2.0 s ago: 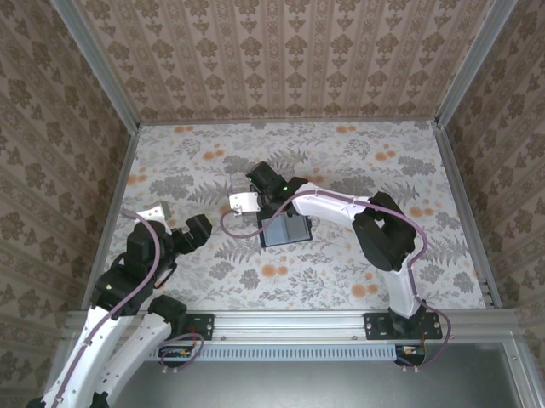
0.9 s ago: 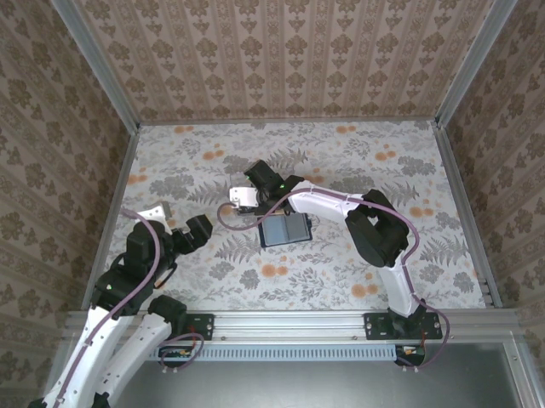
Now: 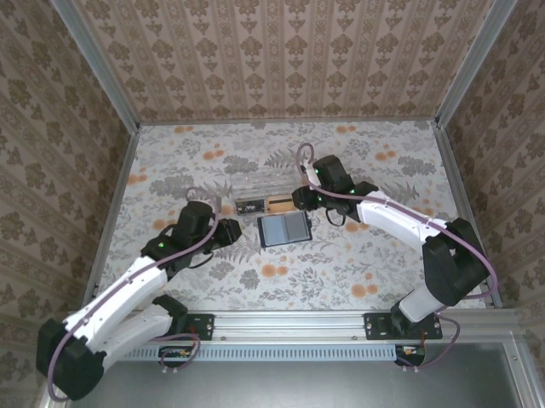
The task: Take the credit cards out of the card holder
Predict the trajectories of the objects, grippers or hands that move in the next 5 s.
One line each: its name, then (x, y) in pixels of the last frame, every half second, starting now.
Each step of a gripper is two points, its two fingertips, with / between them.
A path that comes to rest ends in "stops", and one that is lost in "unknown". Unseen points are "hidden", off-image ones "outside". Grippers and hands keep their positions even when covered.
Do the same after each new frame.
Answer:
robot's left gripper: (233, 229)/(238, 228) (256, 236)/(256, 236) (261, 240)/(261, 240) stops
robot's right gripper: (294, 198)/(304, 195) (293, 218)/(302, 217) (294, 223)/(303, 223) (297, 227)/(308, 228) (294, 231)/(304, 231) (290, 233)/(299, 233) (293, 229)/(304, 229) (294, 229)/(304, 228) (294, 233)/(305, 232) (288, 234)/(299, 233) (276, 230)/(286, 229)

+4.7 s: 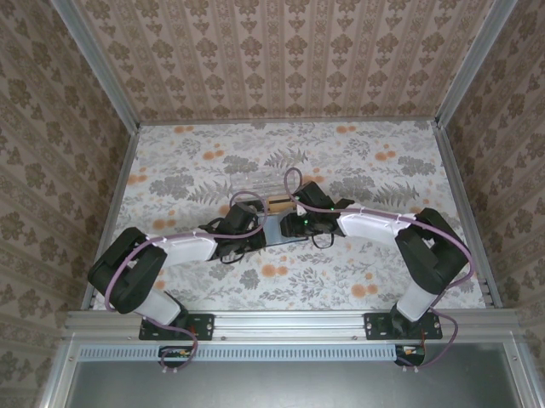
black credit card: (291, 225) (281, 225) (275, 227) (274, 228) (274, 228) (274, 228) (276, 227) (277, 227) (278, 227) (290, 224) (303, 214)
robot's right gripper: (283, 231)/(294, 230) (273, 228)/(283, 228) (277, 227)/(287, 227) (280, 226)/(288, 226) (280, 227)/(287, 227) (280, 227)/(283, 228) (285, 227)/(286, 227) (284, 225)/(289, 226) (283, 226)/(284, 226) (295, 223)/(295, 223) (311, 216)/(312, 216)

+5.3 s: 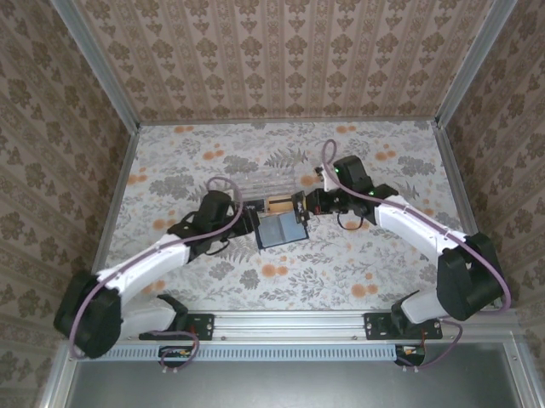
black credit card: (300, 207) (277, 216) hidden hidden hidden hidden (250, 205) stops
robot's left gripper: (245, 222)/(256, 220) (190, 229)/(214, 217) (181, 239)/(206, 226) (169, 242)/(195, 228) (169, 243)/(194, 228) (169, 243)/(195, 228) (171, 242)/(197, 228) (189, 239)/(213, 228) (230, 237)/(240, 233) (252, 237)/(261, 234) (259, 232)/(267, 229)
robot's right gripper: (305, 205)/(305, 205) (273, 201)/(274, 201) (255, 209)/(255, 209) (250, 206)/(250, 205) (251, 208)/(251, 207) (250, 208)/(249, 203) (253, 197)/(253, 190) (261, 191)/(263, 186) (302, 214)/(305, 213) (301, 226)/(305, 226) (299, 227)/(302, 227)

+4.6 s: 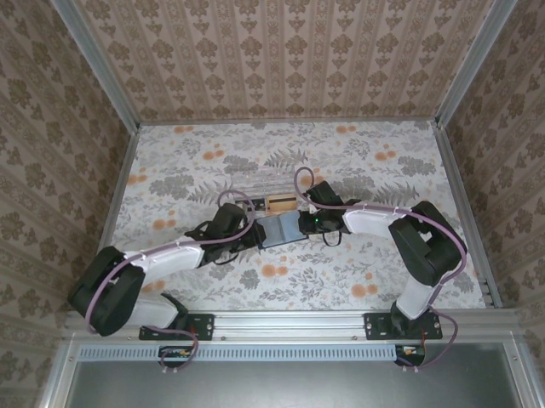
robot's left gripper: (253, 237)/(262, 234) (259, 232)/(267, 229) (261, 234)/(269, 232) (264, 233)/(280, 229) (266, 233)/(282, 228) (260, 227)/(274, 224) (261, 232)/(275, 230) stops

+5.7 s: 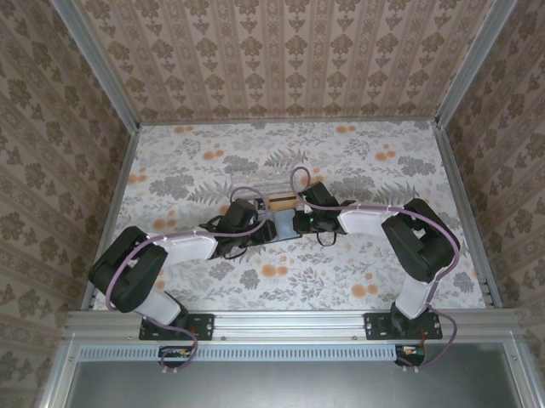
robot's left gripper: (258, 234)/(272, 231) (257, 235)/(271, 231) (258, 235)/(271, 232) (260, 234)/(279, 230) (264, 231)/(285, 227) (266, 230)/(289, 226) (271, 230)/(293, 227) (258, 229)/(280, 226) (269, 234)/(273, 233) stops
robot's right gripper: (295, 226)/(298, 226) (295, 226)/(298, 226) (295, 226)/(297, 226) (295, 226)/(297, 226) (295, 226)/(297, 226) (295, 226)/(298, 225) (295, 225)/(299, 225) (308, 222)/(312, 222) (301, 222)/(305, 222) (298, 224)/(304, 225) (298, 226)/(304, 227)

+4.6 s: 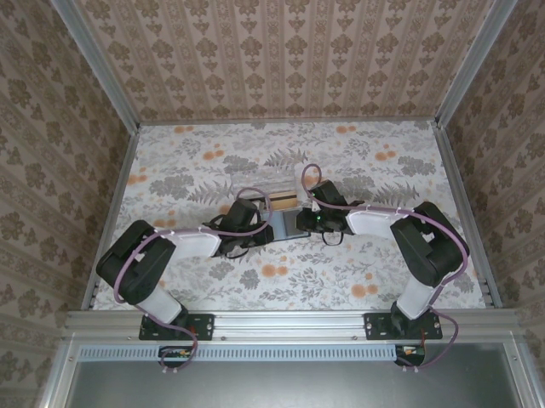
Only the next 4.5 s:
black credit card: (294, 223) (292, 223) (290, 223) (283, 223) (279, 223) (275, 224) stops
robot's left gripper: (268, 236)/(271, 235) (268, 236)/(271, 236) (269, 236)/(271, 236) (254, 226)/(256, 226) (255, 231)/(257, 231) (267, 230)/(268, 230) (269, 231)/(269, 231) (269, 231)/(269, 231) (264, 230)/(264, 230) (262, 233)/(262, 233)
robot's right gripper: (298, 224)/(304, 225) (296, 227)/(302, 228) (285, 227)/(290, 227) (273, 227)/(278, 227) (274, 222)/(281, 222) (285, 223)/(289, 223) (282, 227)/(287, 228) (281, 227)/(285, 227) stops

